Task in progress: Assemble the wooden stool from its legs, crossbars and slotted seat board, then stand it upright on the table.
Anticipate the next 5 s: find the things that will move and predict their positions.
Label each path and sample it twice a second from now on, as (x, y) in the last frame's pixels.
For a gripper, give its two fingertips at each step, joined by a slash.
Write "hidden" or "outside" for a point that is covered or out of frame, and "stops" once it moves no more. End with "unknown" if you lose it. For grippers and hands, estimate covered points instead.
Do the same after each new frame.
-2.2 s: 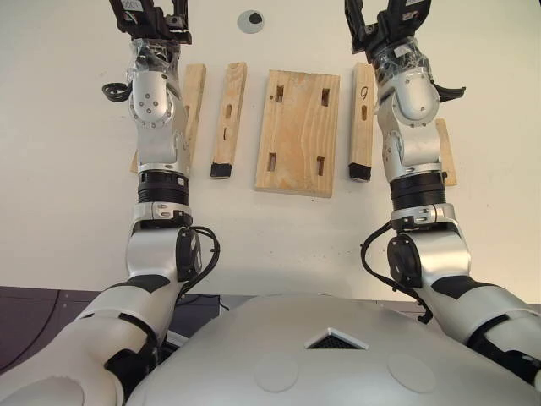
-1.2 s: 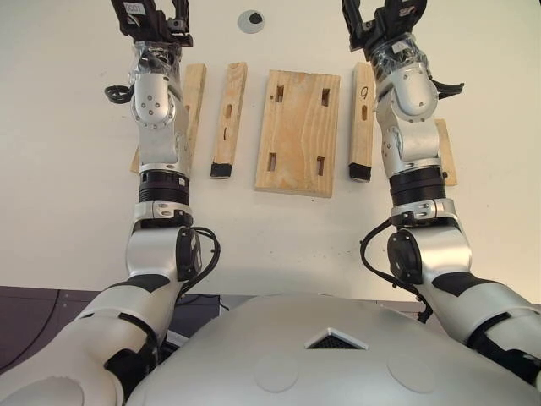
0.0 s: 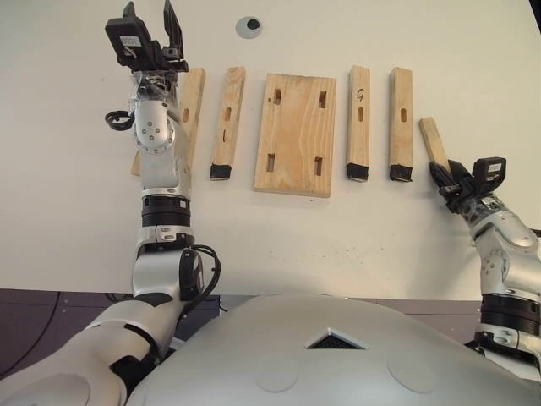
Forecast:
wooden crossbar with black tape: (436, 150) (376, 7) (310, 27) (288, 31) (199, 64) (161, 86) (162, 92) (160, 92) (153, 93) (154, 93) (236, 38)
wooden leg with black tip: (188, 121) (188, 121) (188, 121) (188, 121) (188, 121) (186, 121) (184, 123) (183, 122) (178, 114) (180, 113) (258, 65)
left gripper: (131, 2)/(167, 0) (272, 1)/(297, 0) (272, 0)/(299, 0) (260, 1)/(282, 0) (185, 36)/(198, 34) (151, 61)/(159, 60) (152, 69)/(161, 68) (141, 78)/(166, 76) (152, 121)/(187, 121) (164, 142)/(193, 142) (243, 94)/(262, 94)
right gripper: (431, 162)/(449, 160) (366, 12)/(393, 6) (310, 55)/(329, 31) (308, 65)/(329, 39) (319, 83)/(345, 56) (323, 86)/(348, 61) (322, 90)/(347, 64) (325, 90)/(351, 66) (329, 89)/(356, 66) (331, 90)/(357, 67) (330, 45)/(335, 44)

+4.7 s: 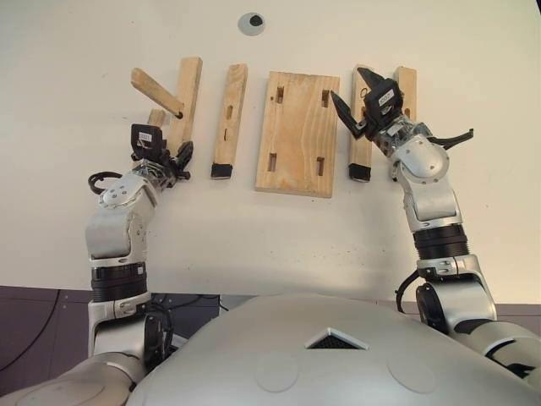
slotted wooden seat board: (298, 133) (298, 133) (298, 133) (298, 133) (298, 133) (298, 133) (295, 133) (290, 133) (284, 133) (286, 134) (291, 137)
wooden crossbar with black tape: (157, 93) (289, 1) (294, 2) (291, 6) (281, 22) (300, 59) (306, 83) (304, 99) (302, 115) (292, 135) (297, 140)
wooden leg with black tip: (183, 115) (308, 31) (328, 35) (334, 38) (337, 47) (358, 67) (368, 82) (370, 93) (373, 105) (363, 110) (369, 119)
left gripper: (167, 142)/(191, 142) (294, 62)/(309, 62) (304, 74)/(320, 76) (301, 80)/(318, 82) (266, 78)/(286, 80) (220, 77)/(237, 76) (192, 73)/(207, 71) (176, 68)/(190, 65) (161, 64)/(173, 60) (159, 62)/(172, 59) (160, 67)/(172, 64)
right gripper: (330, 91)/(357, 68) (330, 14)/(321, 28) (332, 4)/(320, 21) (332, 2)/(321, 22) (333, 18)/(328, 33) (339, 72)/(340, 63) (341, 104)/(343, 83) (341, 120)/(341, 96) (341, 136)/(340, 108) (333, 148)/(329, 119) (339, 169)/(337, 129)

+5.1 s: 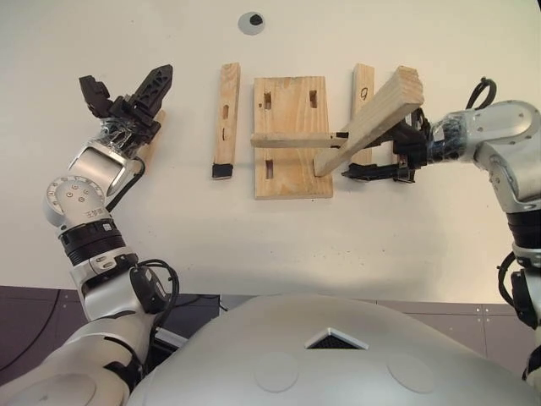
wooden leg with black tip: (371, 121) (369, 129) stops
wooden leg marked 9: (362, 122) (362, 122) (365, 122) (359, 93) (359, 2) (331, 3) (306, 3) (283, 3) (209, 59) (206, 98) (209, 116)
left gripper: (160, 69)/(172, 65) (163, 69)/(176, 66) (171, 71)/(184, 68) (184, 57)/(199, 55) (242, 0)/(266, 0) (272, 0)/(293, 0) (274, 0)/(294, 0) (258, 0)/(276, 0) (228, 41)/(237, 59) (234, 91)/(241, 112) (240, 110)/(244, 138)
right gripper: (341, 174)/(340, 131) (359, 140)/(355, 114) (353, 155)/(380, 140) (357, 124)/(376, 116) (338, 1)/(348, 0) (314, 8)/(324, 0) (303, 13)/(316, 0) (299, 17)/(320, 0) (368, 0)/(389, 0) (372, 5)/(395, 1) (371, 17)/(394, 5)

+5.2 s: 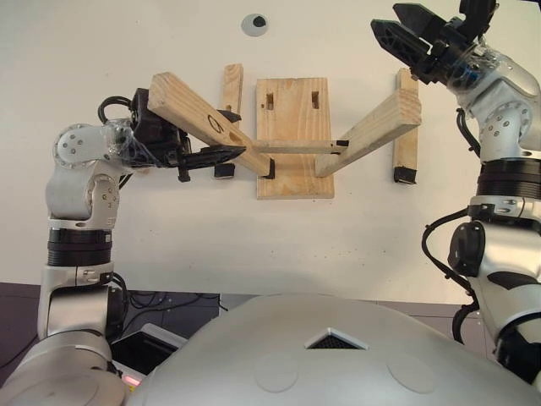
slotted wooden seat board: (294, 139) (312, 138) (309, 137) (308, 137) (311, 139) (312, 137) (311, 141) (308, 155) (305, 169) (305, 168) (304, 145)
wooden crossbar with black tape: (300, 146) (318, 145) (317, 143) (320, 145) (319, 142) (325, 144) (328, 144) (350, 145) (371, 145) (375, 127) (353, 66)
wooden leg with black tip: (370, 132) (391, 138) (389, 134) (391, 135) (391, 128) (398, 128) (396, 124) (398, 107) (399, 90) (381, 73) (321, 33)
wooden leg marked with a line: (226, 121) (226, 121) (226, 121) (226, 121) (226, 121) (226, 121) (225, 121) (220, 122) (215, 123) stops
wooden leg marked 9: (210, 124) (239, 124) (248, 113) (263, 119) (263, 118) (268, 124) (276, 128) (328, 153) (379, 177) (404, 159) (401, 73)
left gripper: (242, 118)/(246, 149) (270, 119)/(272, 152) (276, 115)/(280, 145) (287, 124)/(287, 155) (280, 122)/(283, 152) (258, 114)/(271, 150) (273, 86)/(284, 116) (266, 81)/(278, 114) (258, 76)/(272, 113) (266, 89)/(277, 127) (277, 120)/(288, 159)
right gripper: (371, 22)/(393, 6) (370, 35)/(392, 19) (371, 42)/(395, 27) (370, 53)/(392, 38) (376, 47)/(398, 34) (414, 40)/(431, 33) (377, 205)/(376, 170) (366, 231)/(365, 196) (354, 257)/(355, 222) (337, 240)/(347, 213) (328, 176)/(349, 157)

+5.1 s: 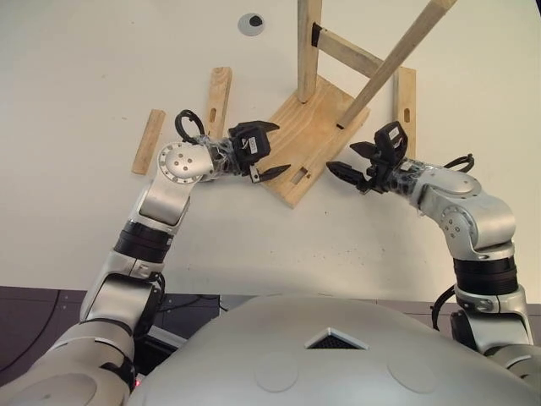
slotted wooden seat board: (303, 140) (303, 140) (300, 128) stops
wooden crossbar with black tape: (349, 53) (349, 53) (314, 29) stops
plain wooden crossbar: (147, 142) hidden (147, 142) (147, 142) (148, 142) (144, 101) (208, 25) (319, 2) (344, 8) (410, 29) (457, 53)
wooden leg with black tip: (309, 25) (309, 25) (267, 19) stops
wooden leg marked 9: (401, 56) (401, 56) (361, 21) stops
left gripper: (280, 127)/(291, 165) (238, 77)/(249, 118) (254, 107)/(262, 147) (107, 35)/(152, 57) (124, 112)/(154, 124) (129, 123)/(150, 128) (187, 42)/(213, 48) (294, 1)/(320, 15) (301, 10)/(322, 36) (274, 38)/(299, 61) (250, 60)/(279, 79)
right gripper: (326, 163)/(350, 145) (334, 164)/(356, 134) (337, 129)/(358, 107) (365, 97)/(397, 78) (366, 105)/(399, 84) (364, 97)/(396, 76) (360, 48)/(389, 35) (366, 0)/(390, 0) (389, 1)/(409, 1) (431, 5)/(448, 7) (459, 19)/(473, 22)

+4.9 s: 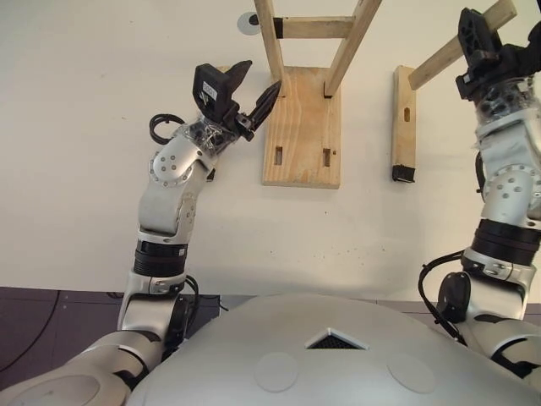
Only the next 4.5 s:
plain wooden crossbar: (462, 45) (436, 86) (433, 93) (430, 99) (427, 101) (425, 101) (423, 101) (417, 82) (409, 49) (401, 17)
wooden leg with black tip: (404, 124) (404, 124) (404, 127) (403, 131) (401, 133) (398, 132) (394, 132) (382, 115) (364, 87) (346, 58)
left gripper: (252, 61)/(281, 80) (240, 56)/(271, 73) (240, 59)/(272, 76) (241, 63)/(272, 78) (239, 63)/(271, 78) (237, 61)/(268, 75) (234, 58)/(266, 72) (259, 48)/(288, 58) (302, 33)/(326, 37) (345, 17)/(365, 16)
right gripper: (465, 8)/(479, 12) (437, 59)/(449, 62) (433, 67)/(445, 68) (429, 75)/(440, 75) (420, 94)/(434, 93) (408, 122)/(427, 119) (395, 150)/(420, 145) (386, 152)/(411, 142) (378, 138)/(400, 122) (370, 125)/(389, 101)

